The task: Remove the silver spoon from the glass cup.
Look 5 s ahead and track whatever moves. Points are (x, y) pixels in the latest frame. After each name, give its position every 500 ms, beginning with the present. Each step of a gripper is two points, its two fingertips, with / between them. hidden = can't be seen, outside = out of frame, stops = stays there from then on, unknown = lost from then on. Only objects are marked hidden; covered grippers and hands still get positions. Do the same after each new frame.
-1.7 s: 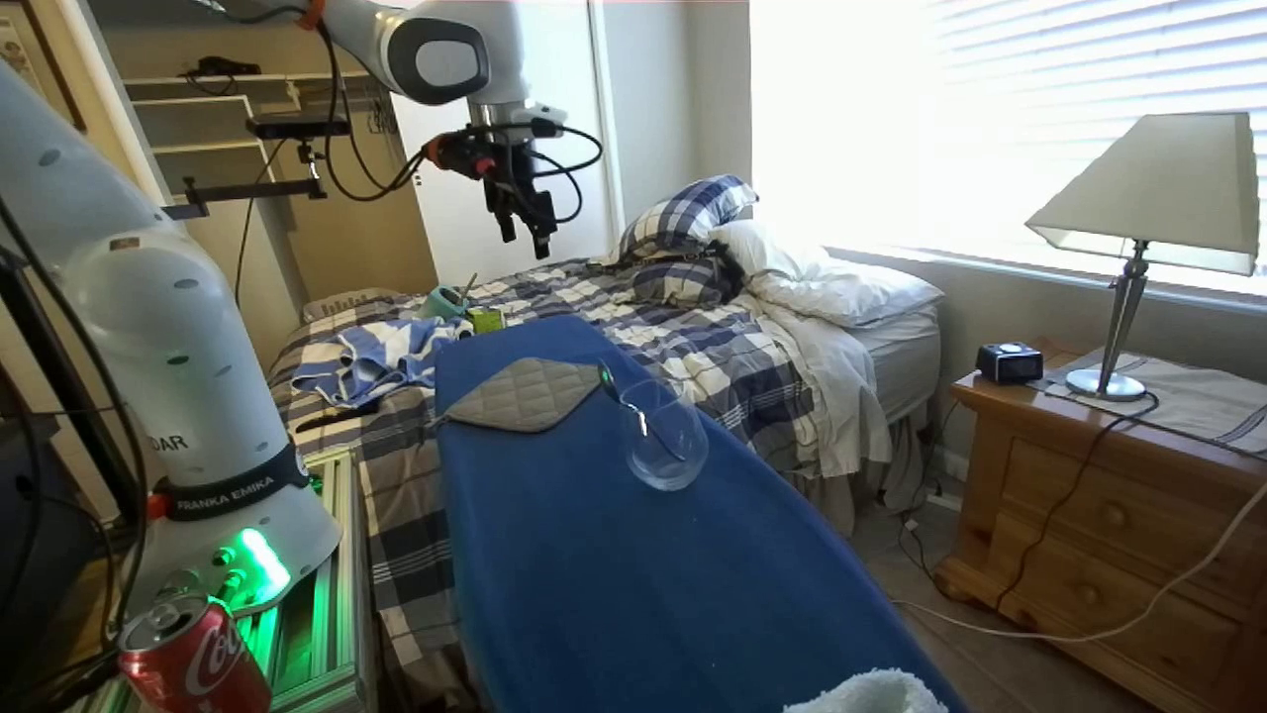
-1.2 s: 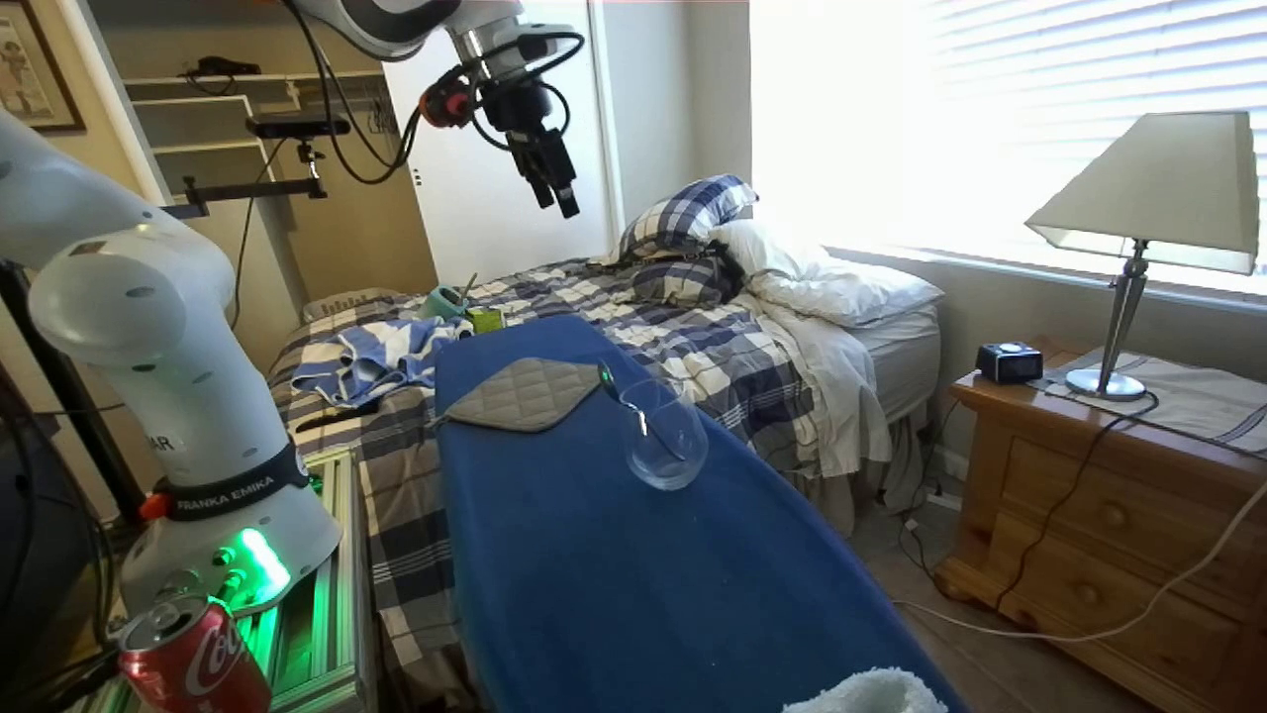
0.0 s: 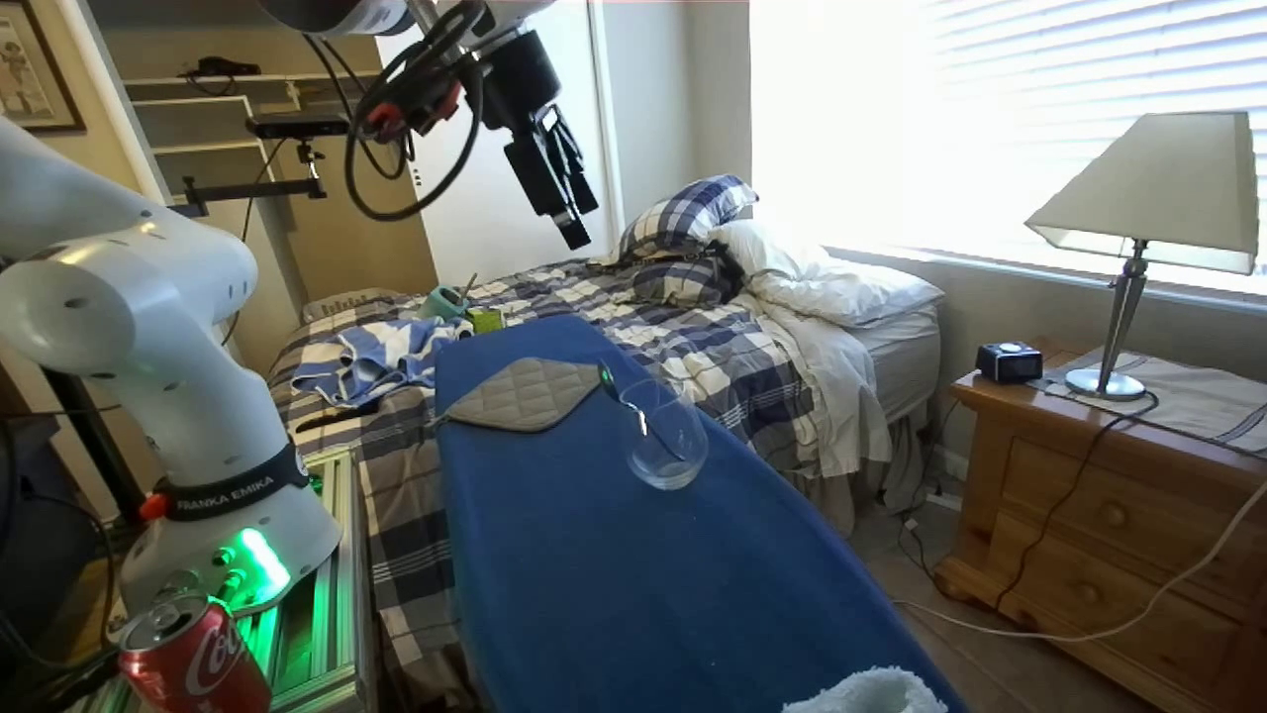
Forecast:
gripper: (582, 244)/(590, 213) (569, 315)/(594, 266) (563, 344)/(598, 288) (570, 370)/(608, 315) (583, 386)/(625, 329) (594, 397)/(644, 341) (588, 396)/(645, 348) (585, 399)/(637, 362) (593, 402)/(636, 372) (602, 400)/(638, 376) (591, 401)/(639, 368)

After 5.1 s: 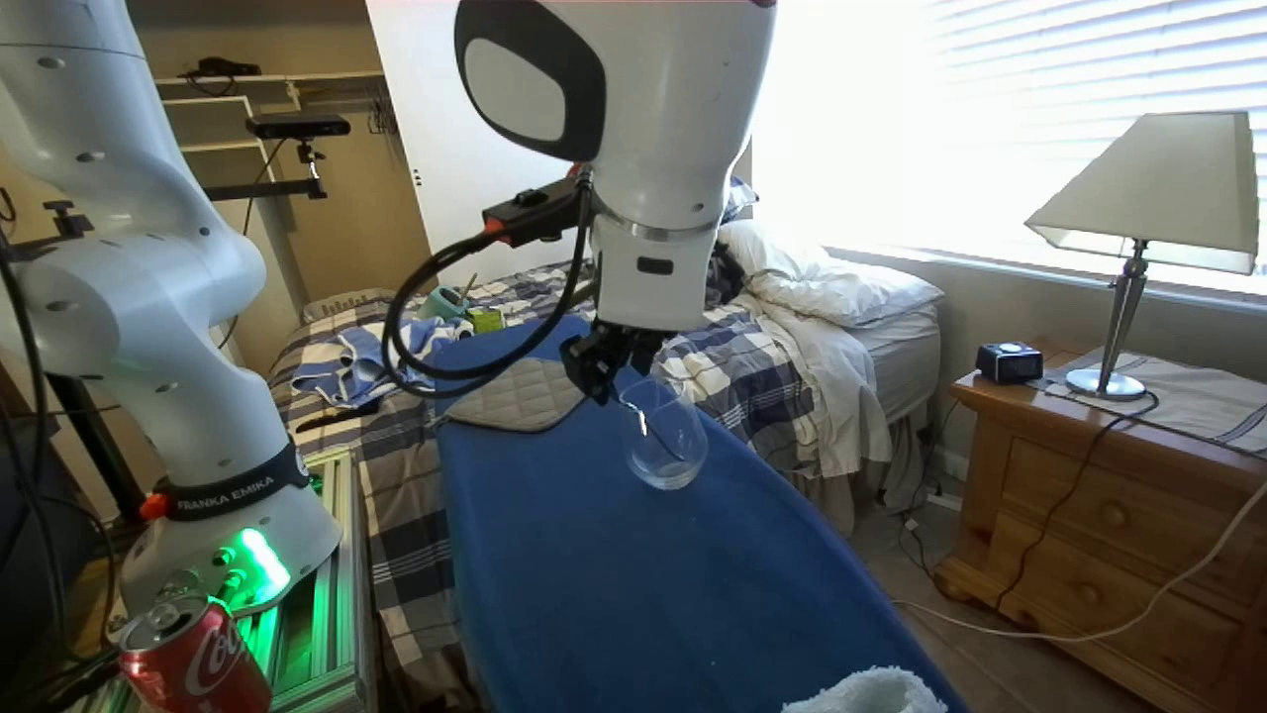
gripper: (594, 401)/(635, 374) (601, 401)/(630, 382) (606, 400)/(632, 383) (608, 400)/(631, 385) (622, 392)/(623, 391) (614, 398)/(640, 380) (601, 400)/(660, 363) (614, 395)/(677, 353) (619, 391)/(682, 350) (604, 393)/(669, 353) (590, 398)/(656, 361)

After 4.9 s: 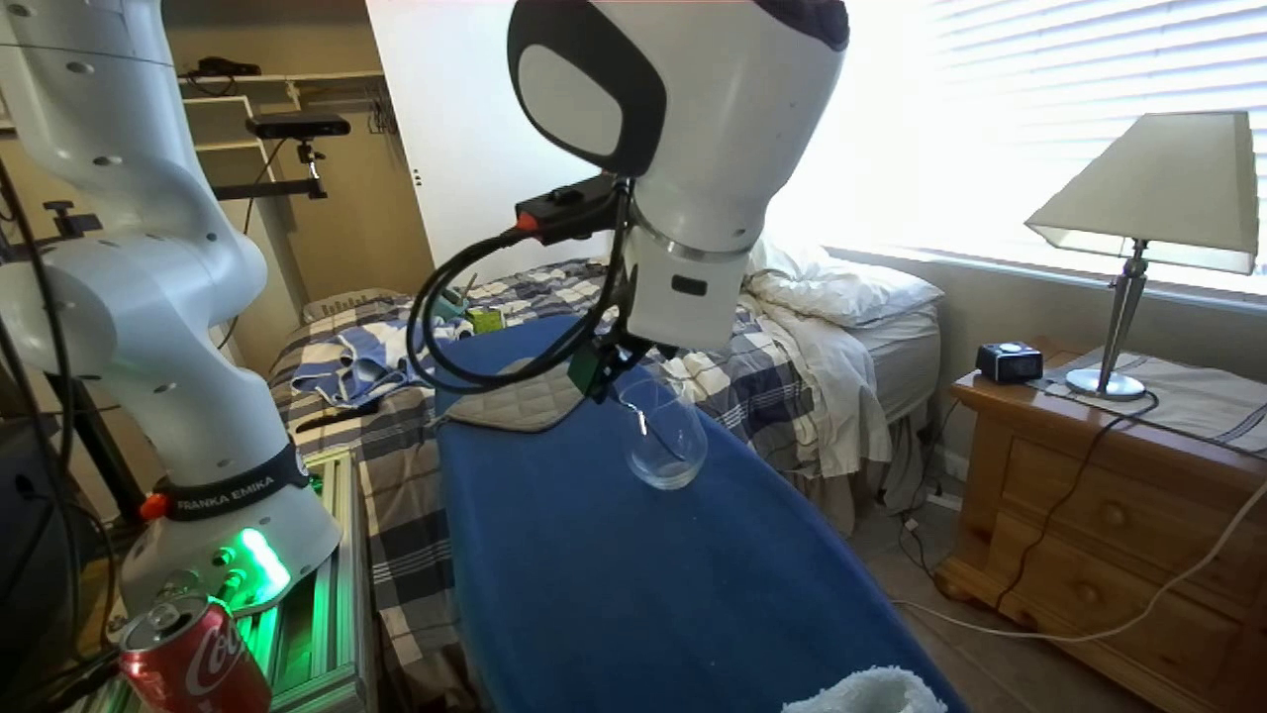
silver spoon: (639, 416) (639, 416) (640, 416) (642, 414) (645, 414) (652, 411) (653, 402) (655, 369) (648, 349) (635, 338) (622, 331)
gripper: (593, 398)/(658, 360) (589, 406)/(635, 381) (595, 406)/(624, 391) (599, 404)/(621, 393) (607, 398)/(625, 388) (621, 387)/(627, 383) (624, 382)/(630, 379) (626, 348)/(632, 345) (613, 321)/(618, 318) (596, 324)/(602, 321) (589, 296)/(595, 293)

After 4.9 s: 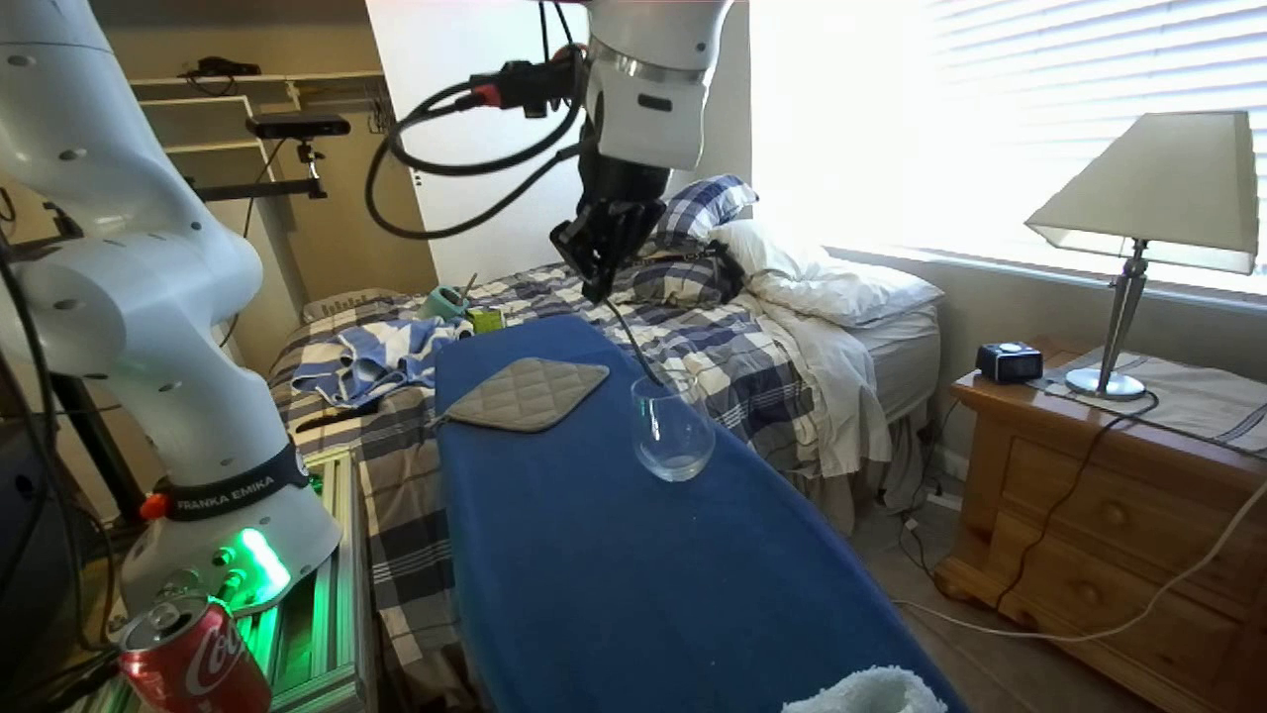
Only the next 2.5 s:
silver spoon: (624, 329) (610, 347) (597, 366) (582, 385) (560, 410) (541, 434)
gripper: (590, 301)/(596, 298) (578, 269)/(583, 266) (564, 323)/(567, 319) (558, 381)/(561, 376) (552, 398)/(563, 371) (555, 401)/(574, 350)

